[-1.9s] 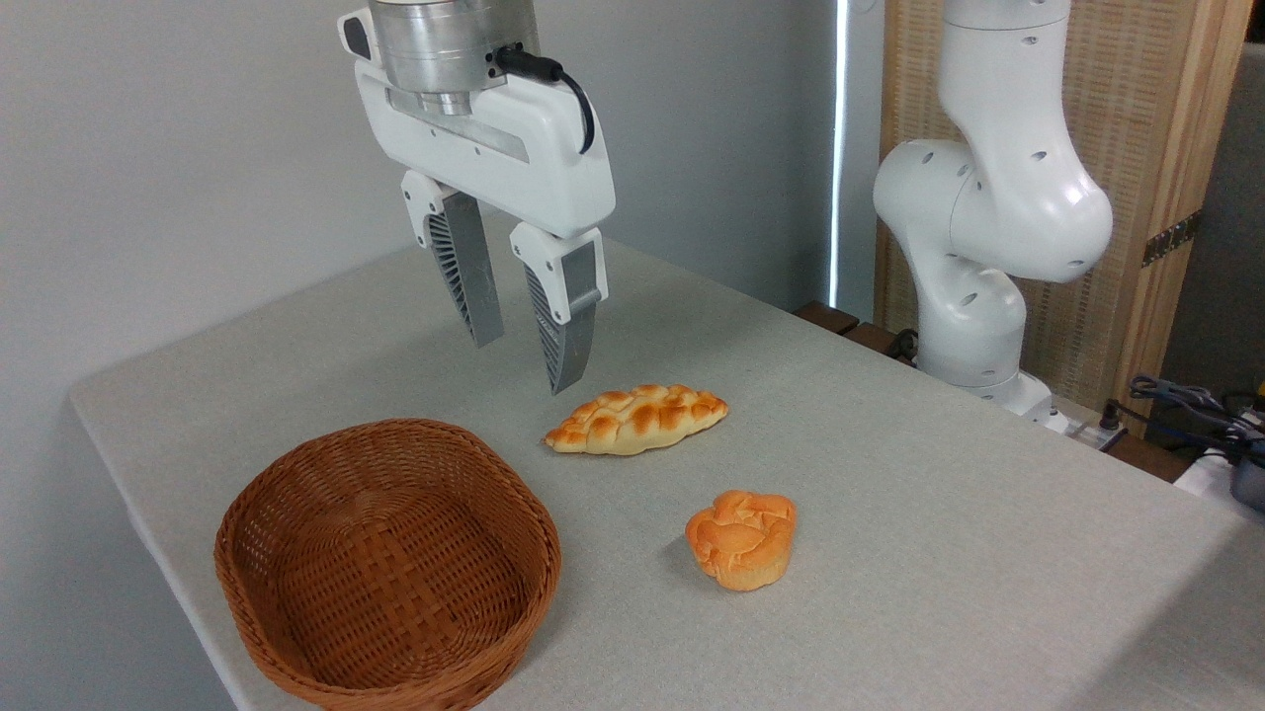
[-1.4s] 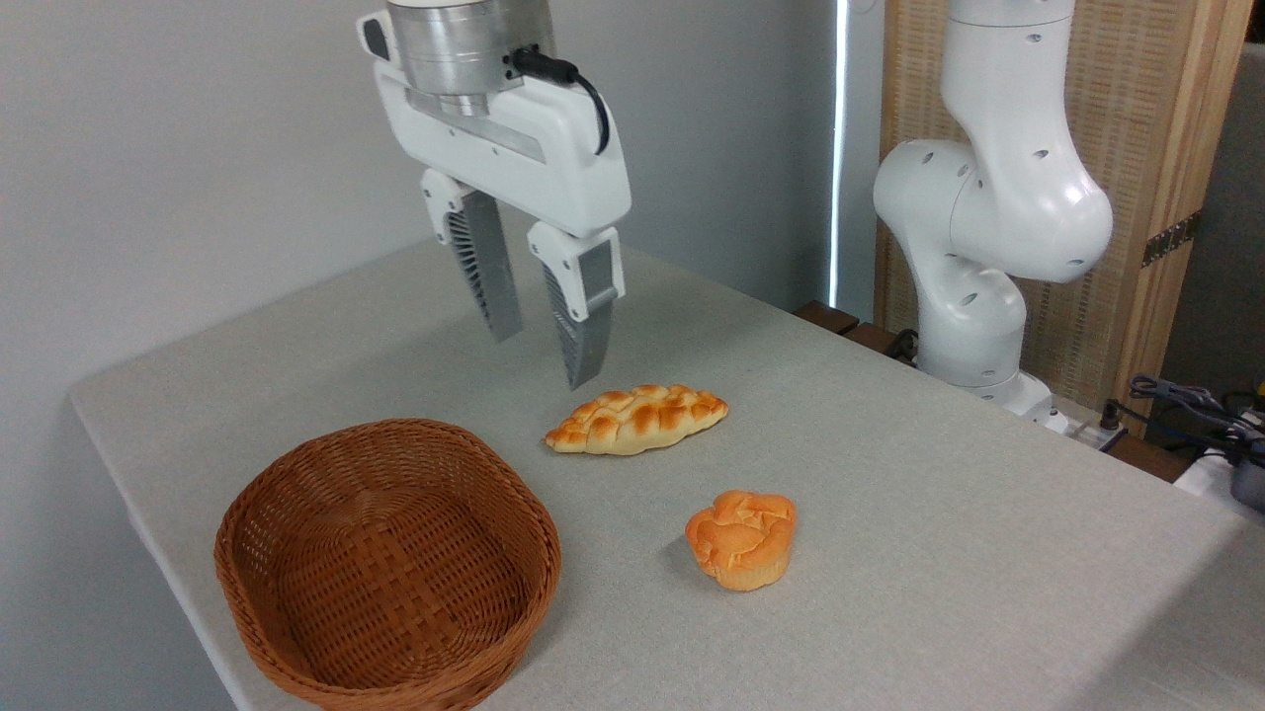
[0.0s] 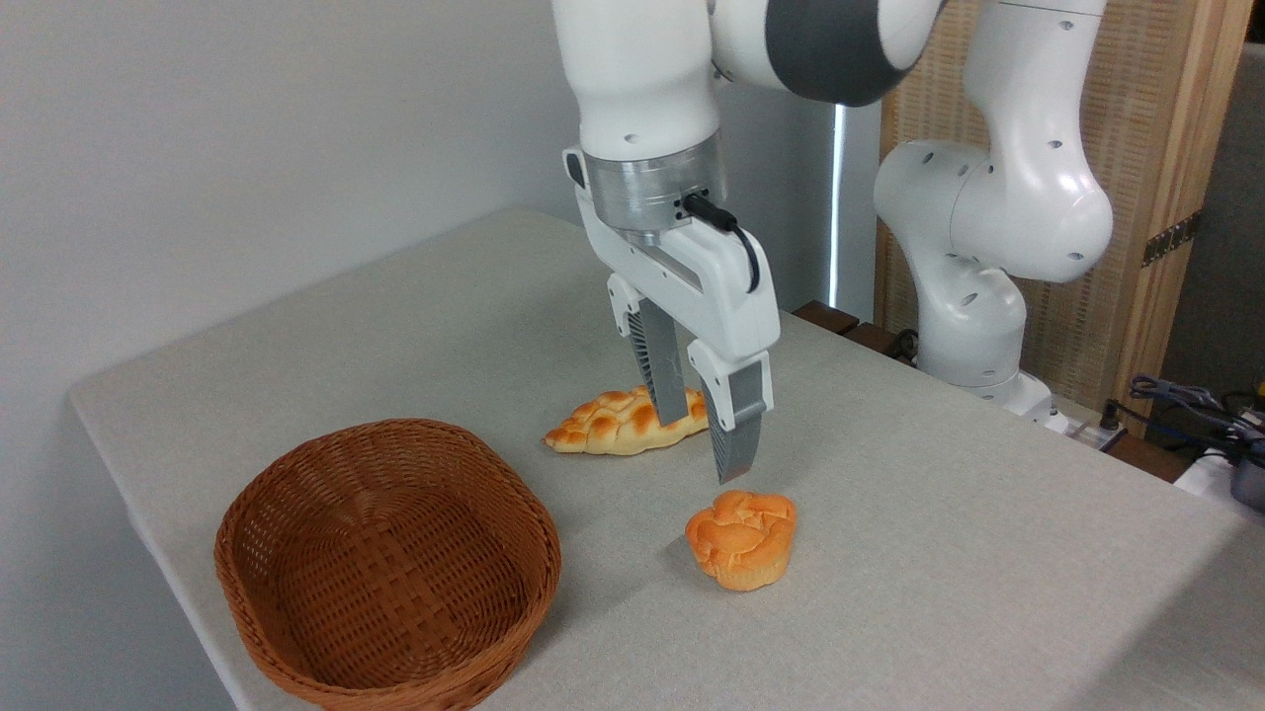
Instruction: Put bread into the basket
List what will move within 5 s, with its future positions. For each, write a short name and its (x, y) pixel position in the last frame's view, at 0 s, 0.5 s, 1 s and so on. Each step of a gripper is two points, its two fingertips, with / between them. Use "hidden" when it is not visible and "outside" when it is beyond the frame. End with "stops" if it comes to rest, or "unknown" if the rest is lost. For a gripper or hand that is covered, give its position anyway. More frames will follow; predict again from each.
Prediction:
round orange bread roll: (741, 539) (741, 539) (741, 540) (741, 540) (741, 541) (741, 541) (734, 538) (639, 476) (446, 441) (359, 491) (349, 508)
white gripper with grey fingers: (674, 419)/(735, 474) (692, 448)/(753, 504) (704, 467)/(763, 523) (715, 484)/(770, 539) (725, 500)/(777, 556) (733, 509)/(772, 551) (726, 507)/(763, 544) (636, 444)/(672, 478) (440, 407)/(477, 439) (354, 463)/(393, 494) (343, 462)/(389, 500)

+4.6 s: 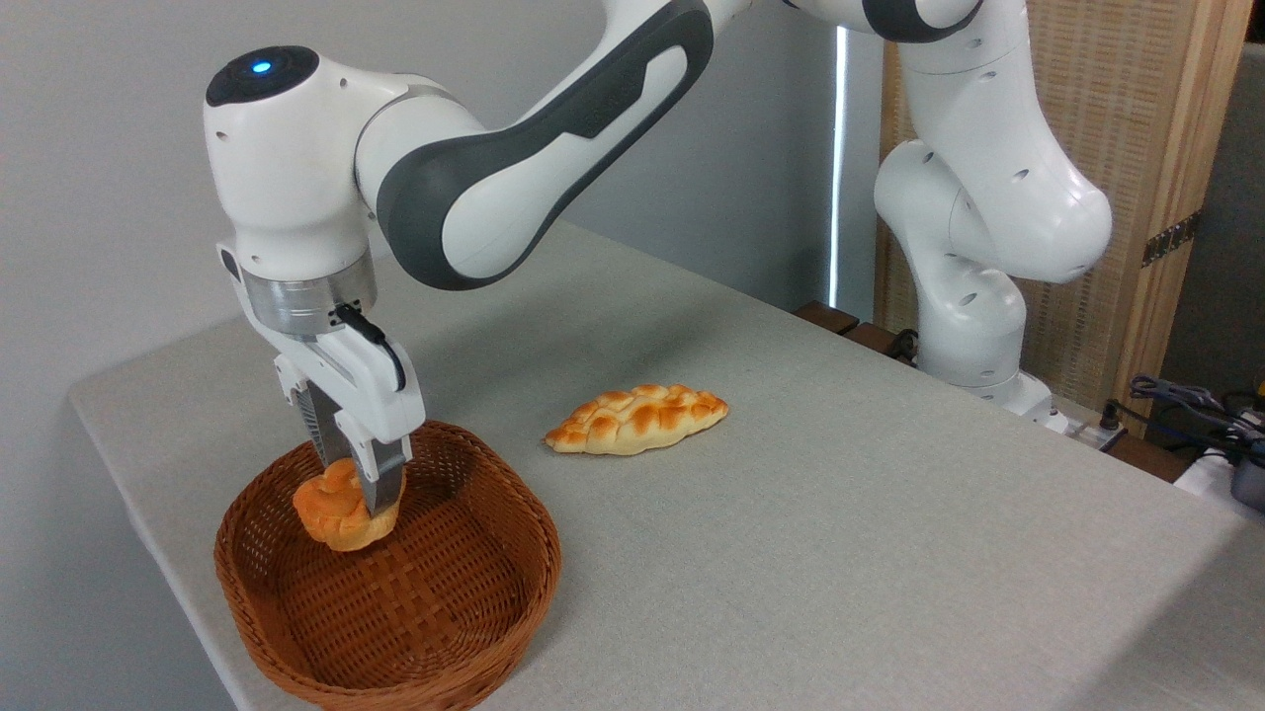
white gripper with grey fingers: (344, 476)/(383, 508) (343, 459)/(390, 498) (341, 442)/(397, 488) (340, 425)/(403, 478) (413, 365)/(484, 421) (471, 378)/(547, 431) (507, 385)/(585, 436) (509, 386)/(587, 437) (497, 380)/(576, 430) (474, 366)/(552, 413) (463, 358)/(539, 404)

